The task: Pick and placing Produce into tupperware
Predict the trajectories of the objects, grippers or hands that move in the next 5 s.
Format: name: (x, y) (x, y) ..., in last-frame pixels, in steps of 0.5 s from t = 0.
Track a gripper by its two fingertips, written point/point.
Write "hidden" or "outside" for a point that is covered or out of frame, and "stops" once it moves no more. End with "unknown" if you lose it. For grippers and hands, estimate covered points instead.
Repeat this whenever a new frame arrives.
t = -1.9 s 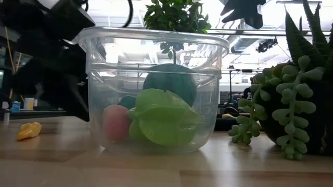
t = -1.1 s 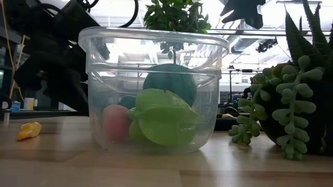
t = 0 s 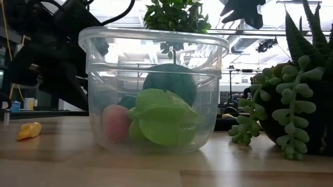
dark toy fruit with stem: hidden hidden hidden hidden hidden hidden (103, 122) (102, 117) (102, 102) (107, 59) (112, 25)
robot's left gripper: (112, 100)/(92, 98) (114, 110)/(93, 110) (114, 110)/(94, 111) (112, 109)/(98, 110) (107, 118)/(94, 118) (114, 113)/(102, 113) (111, 114)/(101, 113) (107, 113)/(99, 111) (108, 96)/(101, 93) (107, 63)/(101, 57) outside

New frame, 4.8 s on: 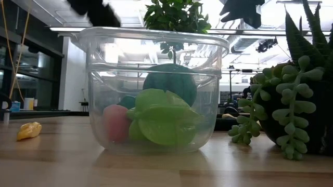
dark toy fruit with stem: (112, 25) hidden hidden hidden (143, 54) (118, 104) stops
robot's left gripper: (117, 20)/(112, 12) outside outside (157, 8)/outside (160, 27)/(154, 10) (163, 25)/(156, 4) outside outside outside outside outside
robot's right gripper: (219, 17)/(221, 22) (219, 16)/(221, 21) (222, 19)/(223, 24) (225, 22)/(226, 27) (226, 24)/(227, 28) (227, 24)/(228, 28) (223, 38)/(223, 43) (211, 53)/(212, 56) (219, 55)/(219, 60) (223, 78)/(224, 82) (215, 95)/(216, 99)

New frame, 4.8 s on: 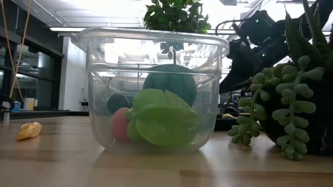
red toy fruit bunch: hidden hidden hidden hidden (206, 118) (206, 118) (207, 118) (207, 117) (207, 117) (206, 113) (199, 99)
robot's right gripper: (217, 89)/(218, 92) (208, 101)/(210, 106) (202, 107)/(204, 111) (203, 116)/(205, 119) (204, 117)/(206, 119) (203, 116)/(205, 119) (202, 119)/(205, 121) (200, 118)/(202, 120) (200, 118)/(201, 119) (198, 115)/(199, 116) (191, 99)/(191, 102)

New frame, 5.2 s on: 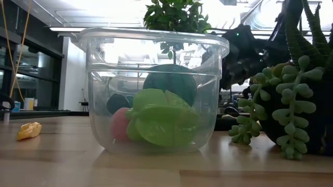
red toy fruit bunch: (196, 92) (190, 64) (185, 36) (178, 13) (173, 8) (166, 25) (162, 53) (159, 65) (157, 67) (157, 68) hidden
robot's right gripper: (188, 87)/(188, 91) (191, 42)/(188, 49) outside outside outside/(157, 0) (157, 26)/(158, 32) (151, 59)/(153, 64) (146, 75)/(148, 79) (141, 70)/(146, 80) (131, 58)/(136, 66) (150, 80)/(155, 84)

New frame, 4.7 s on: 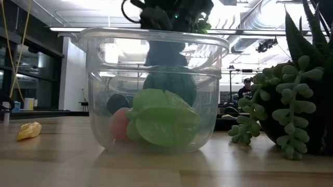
red toy fruit bunch: hidden hidden hidden hidden hidden hidden hidden hidden hidden (144, 36) (148, 11)
robot's right gripper: (146, 73)/(152, 78) (147, 87)/(152, 91) (149, 104)/(156, 107) (148, 112)/(156, 115) (148, 113)/(156, 115) (151, 118)/(157, 120) (152, 120)/(158, 121) (154, 121)/(157, 121) (144, 96)/(148, 98) (129, 36)/(131, 43) outside

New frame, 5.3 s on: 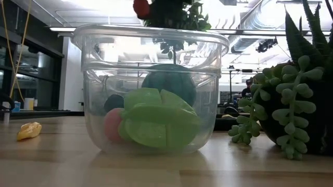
red toy fruit bunch: (151, 10) (157, 32) (163, 53) hidden hidden hidden hidden hidden hidden hidden hidden
robot's left gripper: outside outside outside outside outside outside outside (117, 25)/(114, 16) (113, 64)/(110, 59) (119, 91)/(116, 87) (125, 100)/(123, 99)
robot's right gripper: (138, 1)/(140, 15) (155, 34)/(159, 42) (155, 59)/(159, 65) (149, 60)/(153, 68) (145, 54)/(152, 68) outside/(143, 2) outside outside outside/(229, 0) outside/(233, 7) outside/(233, 7)

